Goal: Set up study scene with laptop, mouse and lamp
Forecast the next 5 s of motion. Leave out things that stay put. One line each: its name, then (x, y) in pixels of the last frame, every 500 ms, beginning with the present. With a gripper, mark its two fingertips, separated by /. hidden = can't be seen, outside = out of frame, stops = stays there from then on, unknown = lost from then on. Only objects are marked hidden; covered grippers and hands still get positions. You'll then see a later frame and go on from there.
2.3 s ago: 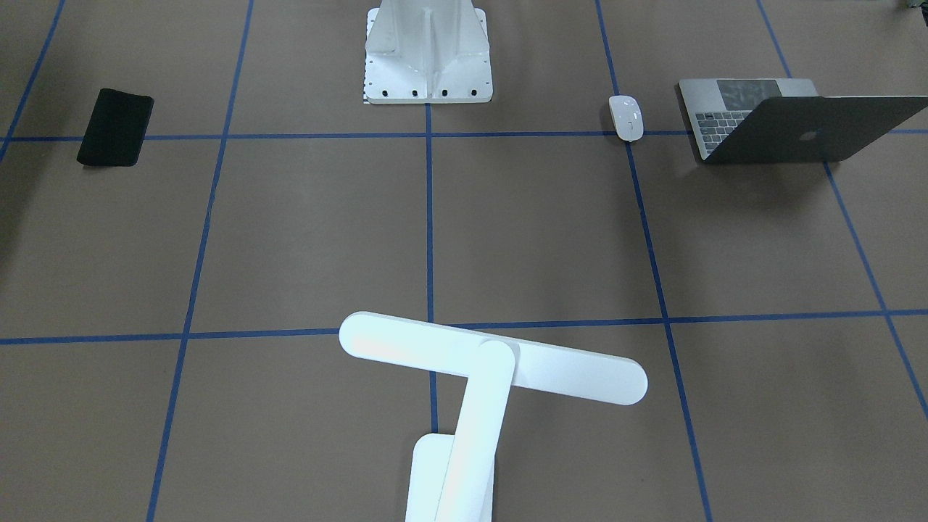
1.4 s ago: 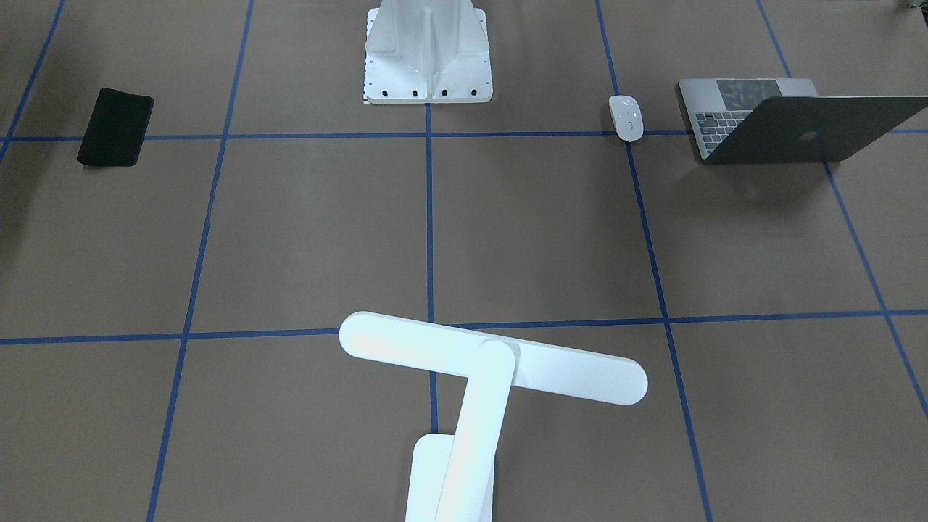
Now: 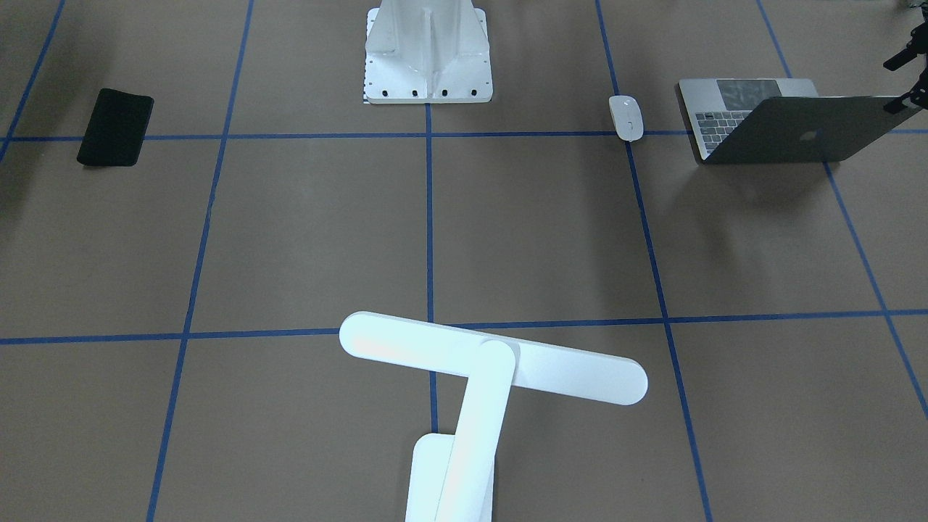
grey laptop: (792, 122) (792, 125) (793, 128) (795, 137) (795, 158) (774, 175) (714, 189) (652, 213) (590, 238) (557, 268) (528, 299)
robot's left gripper: (888, 71)/(888, 110) (872, 87)/(870, 125) (860, 112)/(860, 132) (853, 136)/(853, 140) (845, 144)/(845, 147) (838, 161)/(838, 164) (764, 169)/(764, 173) (684, 186)/(684, 190) (641, 228)/(641, 232) (598, 278)/(598, 282) (577, 327)/(577, 331)

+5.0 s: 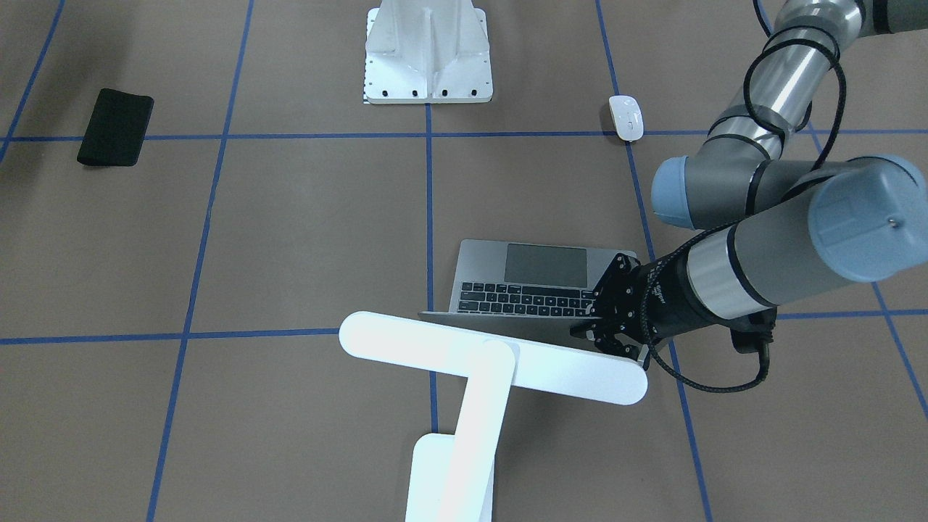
grey laptop: (528, 299) (516, 306) (508, 310) (502, 313) stops
robot's left gripper: (576, 327)/(577, 331) (548, 346)/(548, 350) (525, 345)/(525, 349) (568, 310)/(568, 346) (698, 285)/(707, 335) (836, 273)/(844, 305) outside/(913, 266) outside outside outside outside
robot's right gripper: outside outside outside outside outside outside outside outside outside outside (5, 117)/outside

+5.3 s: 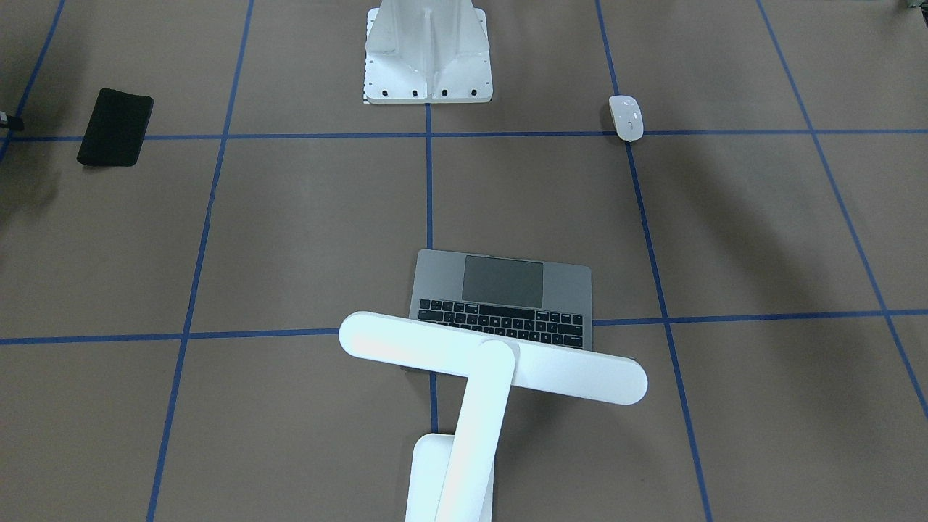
robot's right gripper: (20, 125)/outside (49, 127)/(19, 146) (79, 111)/(54, 135) (79, 105)/(48, 120) (91, 116)/(56, 129) (105, 118)/(71, 133) (115, 119)/(81, 134) (111, 125)/(98, 130) (107, 126)/(107, 126) (105, 127)/(105, 127) (118, 123)/(106, 128)

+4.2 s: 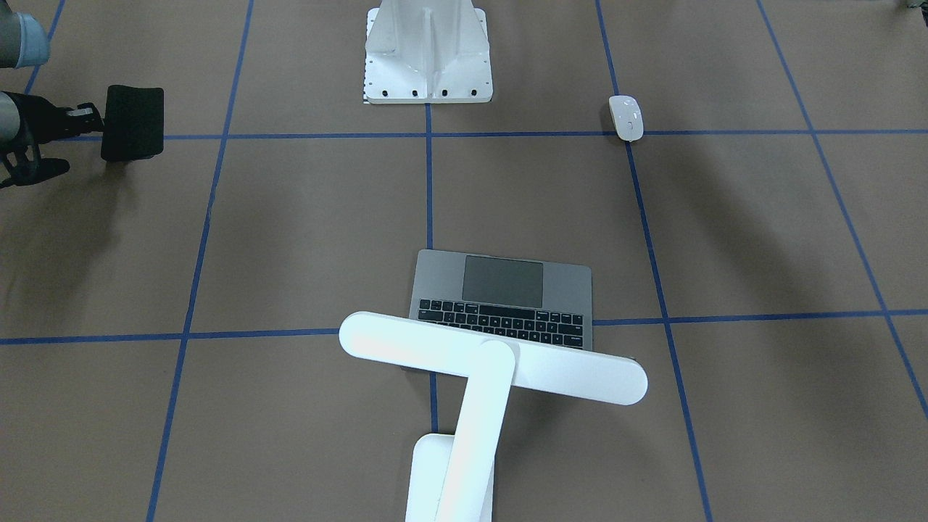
black mouse pad: (133, 123) (131, 124) (129, 124) (128, 125) (129, 124) (135, 121) (142, 119) (142, 124) (138, 152) (143, 196) (191, 213)
robot's right gripper: (108, 126)/(108, 126) (104, 127)/(104, 127) (127, 121)/(103, 131) (133, 119)/(97, 136) (130, 122)/(93, 138) (131, 122)/(94, 137) (129, 124)/(114, 130) (120, 129)/(119, 129) (108, 148)/(107, 148) (115, 185)/(114, 185) (145, 228)/(144, 228)

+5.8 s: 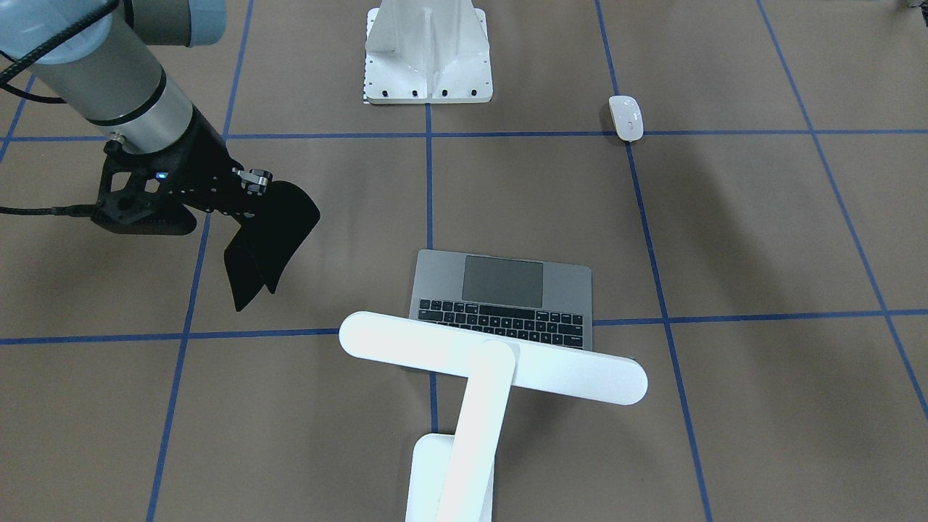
black mouse pad: (270, 241) (268, 253) (289, 293) (293, 300) stops
robot's left gripper: outside outside outside outside outside (856, 169)/(819, 179) (711, 149)/(671, 162) (624, 124)/(582, 130) (629, 115)/(586, 117) (659, 112)/(616, 112) (658, 125)/(617, 125)
robot's right gripper: (249, 223)/(248, 223) (257, 234)/(256, 234) (274, 240)/(231, 238) (271, 239)/(205, 235) (227, 241)/(163, 240) (180, 236)/(115, 243) (140, 229)/(76, 241) (127, 226)/(62, 240) (103, 231)/(35, 242) (92, 233)/(22, 243) (91, 233)/(21, 243)

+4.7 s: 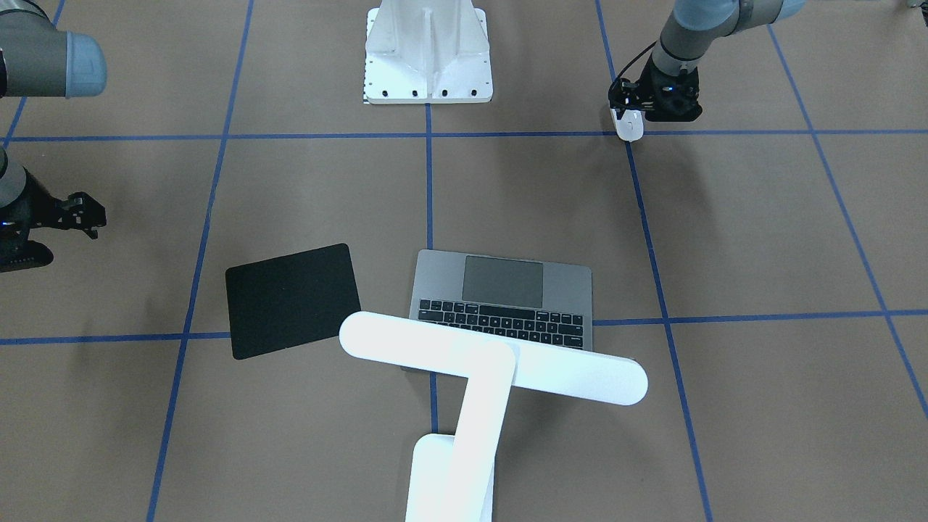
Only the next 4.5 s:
white computer mouse: (626, 117) (624, 111) (621, 104) (613, 97) stops
robot's left gripper: (662, 117)/(619, 117) (654, 128)/(613, 128) (649, 124)/(609, 123) (638, 109)/(599, 109) (636, 91)/(597, 95) (627, 79)/(593, 96) (637, 88)/(614, 115) (633, 80)/(613, 110) (620, 75)/(602, 104) (612, 84)/(600, 103)
robot's right gripper: (91, 233)/(21, 243) (90, 233)/(20, 243) (87, 233)/(16, 243) (83, 233)/(12, 242) (79, 233)/(8, 242) (74, 235)/(1, 243) (72, 225)/outside stops

